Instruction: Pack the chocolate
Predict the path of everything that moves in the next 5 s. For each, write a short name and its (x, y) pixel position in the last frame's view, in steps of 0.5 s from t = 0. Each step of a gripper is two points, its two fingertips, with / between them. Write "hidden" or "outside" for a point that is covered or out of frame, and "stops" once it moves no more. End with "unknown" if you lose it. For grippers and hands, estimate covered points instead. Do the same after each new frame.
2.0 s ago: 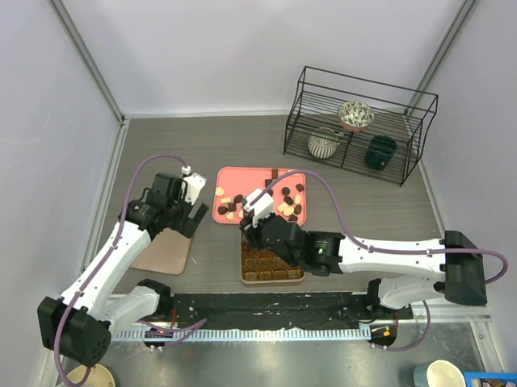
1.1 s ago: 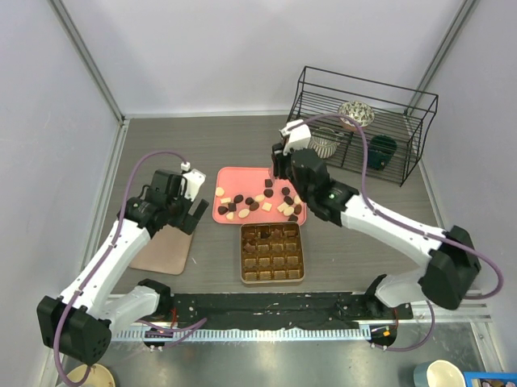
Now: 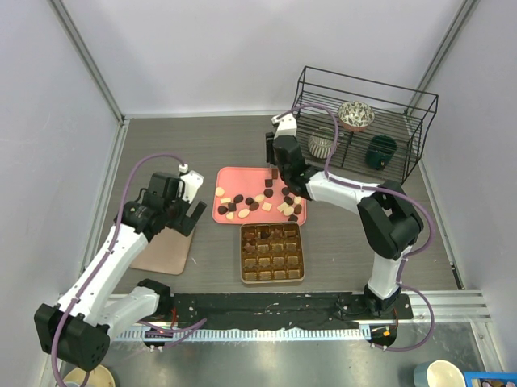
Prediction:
metal tongs: (273, 151) (274, 156) (274, 160) (276, 168) (276, 181) (269, 213) (263, 219) (256, 199) (245, 175) stops
brown rectangular chocolate: (275, 173) hidden hidden hidden (268, 200) (266, 232) hidden hidden (263, 246) stops
robot's left gripper: (164, 207)/(190, 223) (163, 208)/(189, 224) (163, 208)/(189, 224) (162, 209)/(188, 225) (162, 211)/(188, 227) (162, 212)/(187, 229) (162, 212)/(187, 229) (162, 213)/(188, 229) (162, 213)/(188, 229) (179, 181)/(202, 198) (200, 171)/(217, 185)
robot's right gripper: (270, 146)/(281, 144) (273, 150)/(284, 149) (273, 159)/(282, 158) (275, 151)/(282, 149) (273, 190)/(280, 187) (268, 219)/(274, 215) (260, 227)/(270, 219) (264, 209)/(274, 202) (272, 194)/(281, 189) (277, 193)/(292, 189) (286, 196)/(301, 194)

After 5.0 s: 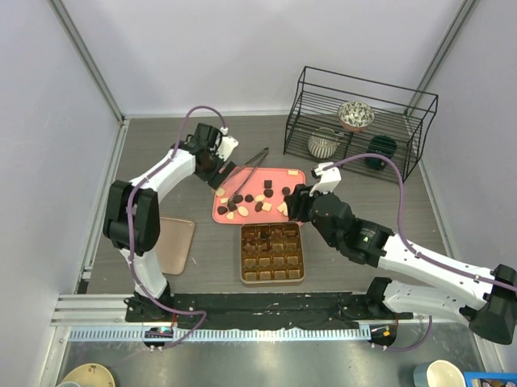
metal tongs: (246, 173) (246, 173) (242, 173) (231, 147) (246, 151) (252, 155) (260, 153) (267, 154) (270, 157) stops
robot's left gripper: (201, 171)/(218, 185) (214, 184)/(218, 187) (215, 188)/(215, 188) (207, 172)/(207, 173) (217, 175)/(217, 175) (228, 184)/(228, 185) (235, 181)/(235, 181) (239, 185)/(239, 185) (241, 188)/(241, 188) (244, 192)/(244, 193) (244, 193)/(244, 193)
robot's right gripper: (286, 197)/(301, 194) (288, 198)/(302, 196) (288, 198)/(303, 196) (280, 197)/(299, 192) (263, 178)/(278, 166) (260, 177)/(266, 159) (264, 186)/(266, 164) (272, 164)/(275, 142) (272, 159)/(269, 138) (271, 155)/(267, 140) (271, 150)/(268, 143)

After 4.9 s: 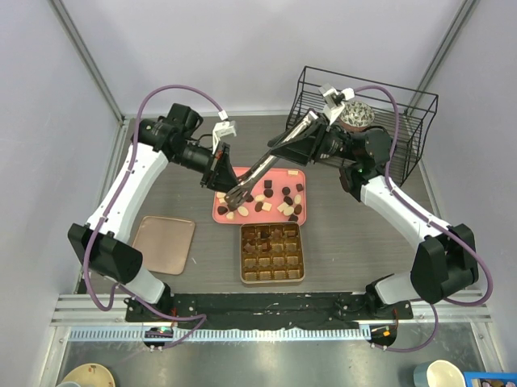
metal tongs: (271, 159) (281, 160) (269, 156) (248, 150) (241, 154) (241, 159) (243, 162) (246, 169) (246, 175) (247, 177) (251, 174)
robot's left gripper: (244, 193)/(244, 193) (233, 188)/(235, 193) (206, 187)/(214, 195) (216, 195)/(231, 219) (211, 181)/(230, 204) (213, 189)/(229, 214) (210, 188)/(223, 209) (212, 196)/(219, 209) (212, 201)/(219, 214) stops
robot's right gripper: (271, 150)/(268, 143) (270, 151)/(270, 147) (249, 152)/(252, 148) (236, 137)/(241, 135) (234, 143)/(238, 142) (236, 144)/(240, 144) (241, 153)/(244, 153) (241, 165)/(245, 164) (239, 167)/(248, 166) (238, 170)/(249, 169) (238, 173)/(245, 173)

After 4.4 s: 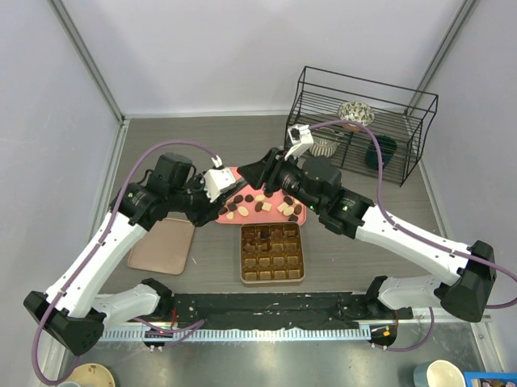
metal tongs: (246, 177) (250, 175) (254, 172) (258, 169) (262, 166) (264, 162) (265, 157) (267, 152) (267, 155) (268, 158) (269, 160)
robot's left gripper: (212, 203)/(219, 216) (210, 203)/(217, 216) (210, 203)/(218, 220) (197, 192)/(214, 219) (188, 195)/(207, 221) (183, 197)/(202, 222) (179, 195)/(199, 221) (178, 197)/(197, 223) stops
robot's right gripper: (238, 169)/(248, 168) (239, 174)/(245, 173) (238, 175)/(243, 174) (251, 172)/(256, 171) (258, 160)/(271, 155) (258, 155)/(268, 152) (261, 151)/(270, 148) (262, 142)/(271, 140) (262, 144)/(273, 142) (264, 150)/(275, 148) (265, 153)/(276, 151)

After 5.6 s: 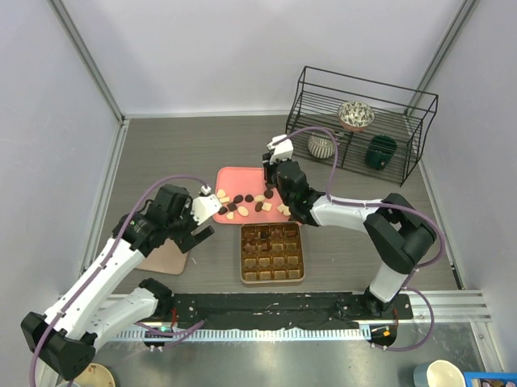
metal tongs: (269, 164) (270, 158) (268, 164) (269, 164) (273, 159) (278, 155) (285, 189) (283, 213) (282, 218) (286, 201) (292, 165)
dark square chocolate: (269, 185) (269, 185) (269, 185) (269, 185) hidden hidden (275, 211) (278, 239) (277, 245) stops
robot's right gripper: (265, 160)/(271, 158) (265, 152)/(272, 150) (261, 157)/(273, 154) (263, 159)/(275, 155) (267, 159)/(274, 157) (274, 147)/(282, 145) (279, 189)/(286, 185) (278, 210)/(285, 206) (274, 214)/(285, 207) (281, 195)/(293, 189) (290, 152)/(301, 149)

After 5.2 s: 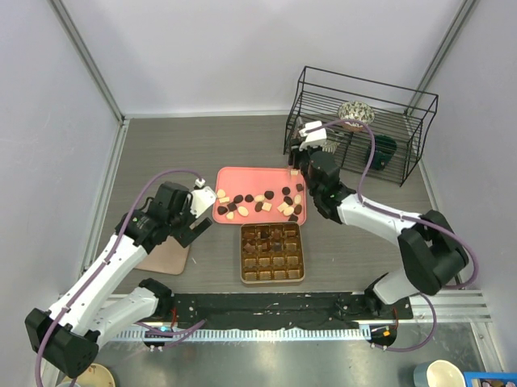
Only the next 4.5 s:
metal tongs: (295, 148) (294, 146) (292, 145) (291, 149) (289, 154) (289, 156) (294, 157) stops
robot's right gripper: (291, 142)/(302, 140) (287, 139)/(299, 137) (288, 139)/(299, 137) (290, 144)/(302, 141) (285, 151)/(297, 149) (283, 155)/(295, 152) (288, 156)/(300, 153) (293, 154)/(306, 151) stops

